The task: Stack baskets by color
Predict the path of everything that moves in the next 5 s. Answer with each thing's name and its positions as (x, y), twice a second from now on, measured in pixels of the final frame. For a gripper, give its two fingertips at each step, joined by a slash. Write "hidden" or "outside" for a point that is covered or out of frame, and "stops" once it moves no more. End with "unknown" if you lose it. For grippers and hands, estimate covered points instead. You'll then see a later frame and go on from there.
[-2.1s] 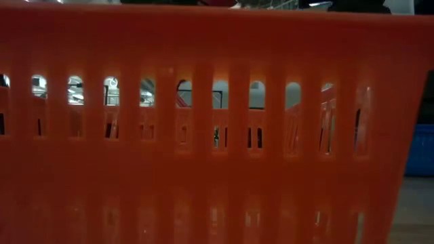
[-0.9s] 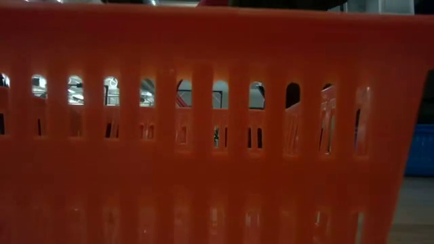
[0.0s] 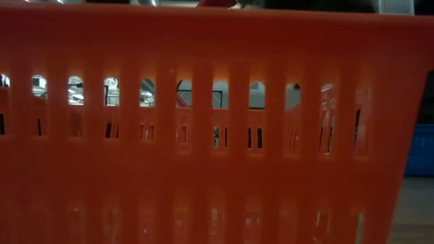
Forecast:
blue slotted basket: hidden hidden hidden hidden hidden hidden hidden hidden hidden (298, 2) (398, 25)

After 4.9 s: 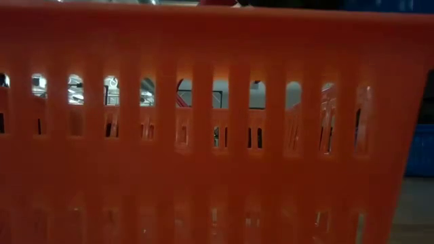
blue slotted basket: (393, 7) (417, 100) (420, 140) (419, 156) stops

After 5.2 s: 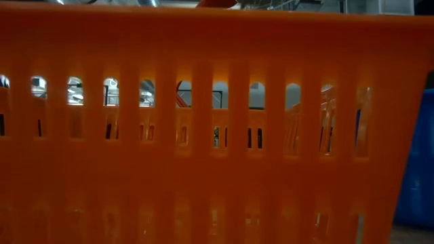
blue slotted basket: (419, 156) (419, 156) (419, 156) (419, 156) (419, 156) (419, 155) (417, 137) (401, 56) (408, 86) (410, 99) (409, 116)

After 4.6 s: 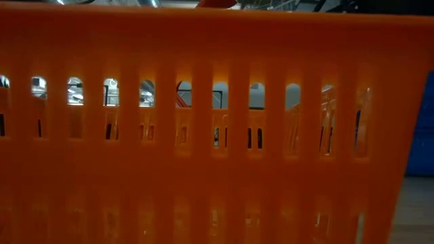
orange slotted basket: (203, 127) (203, 127) (203, 127) (203, 127) (203, 127) (203, 127) (203, 127) (203, 127) (203, 127) (200, 95) (187, 36)
blue slotted basket: (410, 100) (409, 120) (409, 122) (409, 126) (407, 141) stops
right gripper: outside outside outside outside outside outside outside outside outside (222, 110)/(229, 106) (225, 26)/(230, 26)

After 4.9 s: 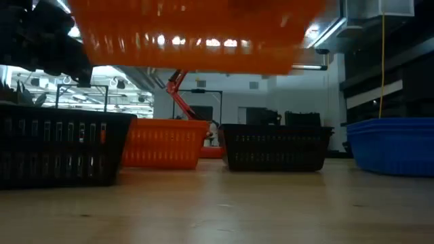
orange slotted basket: (194, 30) (161, 61) (156, 87) (149, 123) (148, 135) stops
black slotted basket: (56, 147) (56, 147) (56, 147) (56, 147) (56, 147) (54, 148) (51, 148) (49, 149) (44, 147) (40, 146) (44, 141)
right gripper: (234, 17)/(239, 17) (188, 62)/(192, 62) (177, 89)/(181, 88) (170, 85)/(177, 87) outside outside outside (33, 157)/(51, 152) (42, 130)/(56, 128) (52, 102)/(62, 104) (58, 94)/(66, 98)

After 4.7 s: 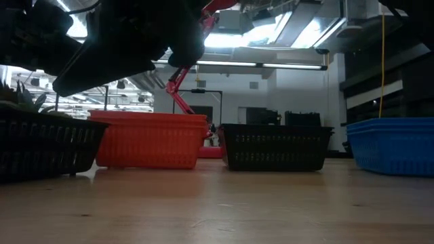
black slotted basket: (38, 145) (48, 138) (58, 131) (68, 123) (154, 98) (241, 72) (269, 64) (267, 92) (272, 119) (273, 130) (274, 138)
right gripper: (56, 91)/(64, 95) (59, 96)/(67, 99) (63, 101)/(70, 104) (66, 106)/(73, 108) (154, 82)/(160, 84) (241, 59)/(246, 60) (274, 52)/(279, 54) (275, 82)/(280, 84) (285, 94)/(291, 97) (280, 104)/(287, 107) (272, 115)/(279, 118)

